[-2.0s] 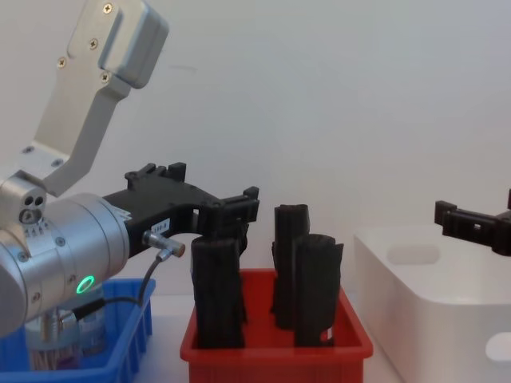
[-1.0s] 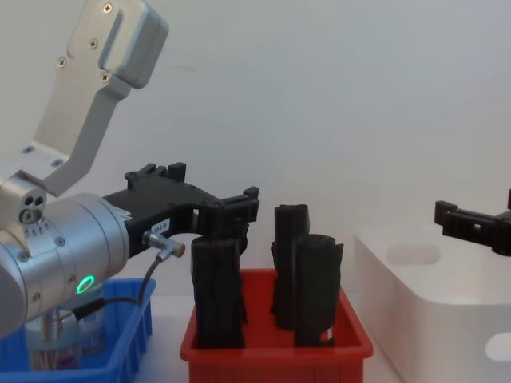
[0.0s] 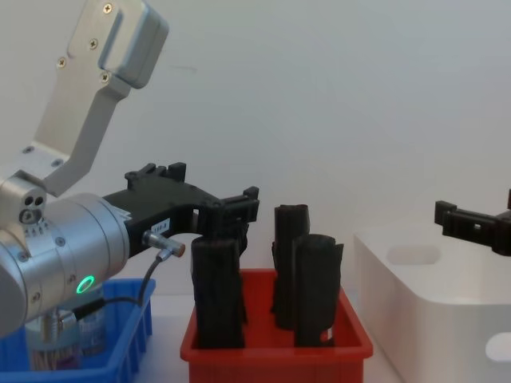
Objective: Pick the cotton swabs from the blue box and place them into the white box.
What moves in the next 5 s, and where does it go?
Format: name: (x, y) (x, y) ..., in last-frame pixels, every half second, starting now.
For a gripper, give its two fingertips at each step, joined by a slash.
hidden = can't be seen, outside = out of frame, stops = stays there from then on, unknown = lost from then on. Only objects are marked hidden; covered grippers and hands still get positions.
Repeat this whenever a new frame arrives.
right gripper: (442, 212)/(509, 199) (442, 212)/(509, 199) (442, 212)/(509, 199) (426, 215)/(494, 196) (388, 223)/(449, 192) (344, 250)/(391, 207) (311, 275)/(351, 231) (296, 272)/(337, 235) (284, 276)/(325, 243) (284, 274)/(316, 248) (286, 264)/(309, 245)

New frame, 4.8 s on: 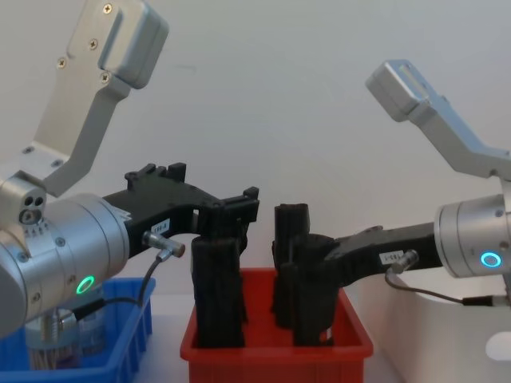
black roll of bags: (315, 302) (317, 282) (339, 204) (402, 137) (458, 141) (463, 154) (466, 173) (473, 254) (454, 289) (449, 293) (449, 293)
left gripper: (178, 170)/(252, 194) (178, 170)/(252, 194) (178, 170)/(252, 194) (178, 170)/(252, 194) (178, 170)/(252, 194) (178, 170)/(252, 194) (178, 170)/(252, 194) (178, 170)/(252, 194) (161, 173)/(236, 198) (75, 198)/(156, 222) (25, 233)/(108, 255)
right gripper: (286, 274)/(308, 254) (287, 251)/(311, 231) (315, 164)/(345, 150) (379, 98)/(412, 86) (434, 106)/(467, 94) (443, 117)/(475, 105) (444, 122)/(477, 109) (439, 127)/(485, 110) stops

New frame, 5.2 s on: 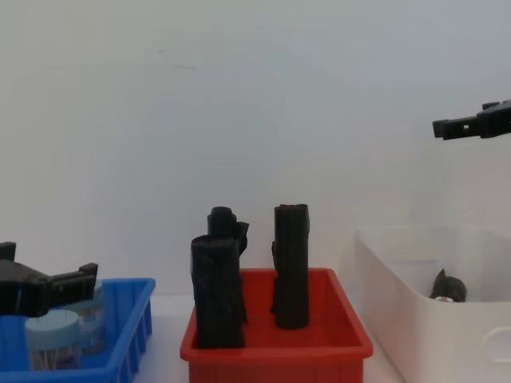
left gripper: (8, 251)/(90, 271) (32, 273)/(108, 297) (28, 294)/(102, 317) (5, 294)/(80, 315) (4, 301)/(80, 317) (4, 301)/(80, 316) (10, 288)/(85, 304) (17, 286)/(91, 303) (24, 294)/(96, 310) (28, 304)/(98, 320) (24, 317)/(96, 335)

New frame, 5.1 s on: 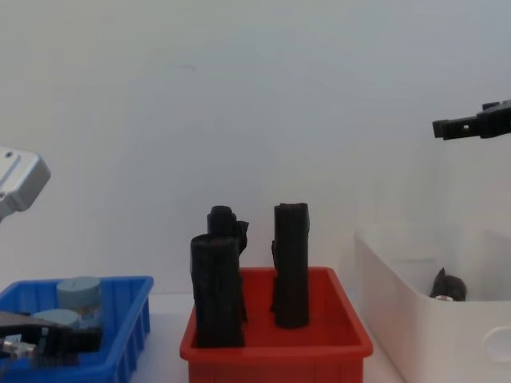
cotton swab jar with blue lid: (56, 347) (55, 347) (56, 343) (57, 338) (74, 286) (115, 193) (182, 101) (247, 41) (274, 42) (285, 61) (280, 84)
left gripper: (24, 319)/(96, 337) (27, 327)/(86, 339) (30, 324)/(85, 335) (33, 321)/(84, 330) (48, 261)/(100, 271) (87, 165)/(140, 179) (152, 70)/(206, 84) (220, 7)/(272, 17) (247, 9)/(300, 17) (255, 32)/(310, 42) (250, 56)/(305, 66)
right gripper: (438, 129)/(488, 111) (438, 129)/(488, 111) (438, 129)/(488, 111) (438, 129)/(488, 111) (437, 130)/(487, 111) (425, 132)/(472, 113) (397, 140)/(438, 117) (366, 154)/(396, 120) (335, 177)/(352, 126) (318, 193)/(330, 135) (317, 198)/(330, 140)

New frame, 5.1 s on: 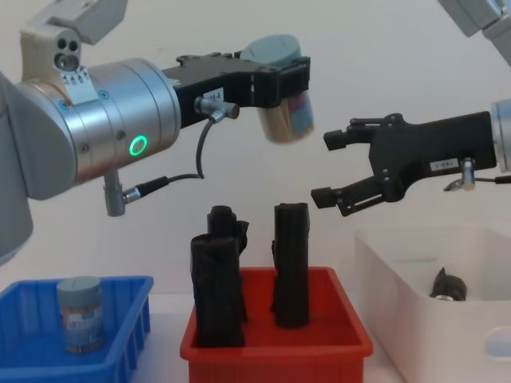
cotton swab jar with blue lid: (279, 89) (287, 94) (289, 100) (292, 103) (292, 105) (292, 104) (293, 101) (292, 101) (309, 110) (338, 126) (366, 141)
left gripper: (249, 61)/(304, 71) (256, 67)/(312, 77) (258, 73)/(313, 82) (260, 75)/(315, 85) (260, 77)/(316, 87) (259, 78)/(314, 89) (256, 78)/(315, 89) (250, 77)/(319, 89) (247, 76)/(321, 89) stops
right gripper: (317, 199)/(330, 141) (308, 186)/(324, 132) (299, 167)/(319, 116) (294, 160)/(317, 110) (290, 160)/(314, 111) (286, 158)/(310, 113) (286, 155)/(307, 115) (285, 154)/(307, 115) (301, 161)/(325, 126) (328, 172)/(355, 144) (355, 183)/(385, 163)

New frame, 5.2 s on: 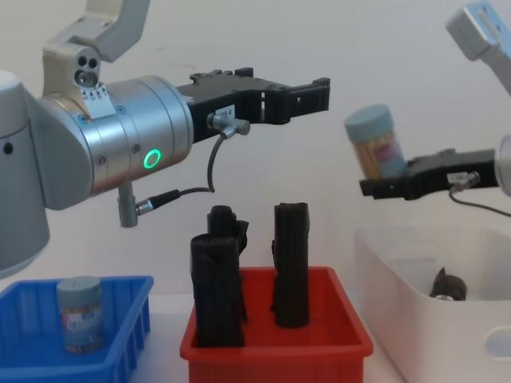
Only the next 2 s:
cotton swab jar with blue lid: (378, 147) (399, 163) (420, 180) (428, 219) (415, 292)
right gripper: (366, 188)/(397, 170) (384, 199)/(416, 187) (402, 210)/(436, 204) (413, 217)/(450, 215) (414, 219)/(457, 218)

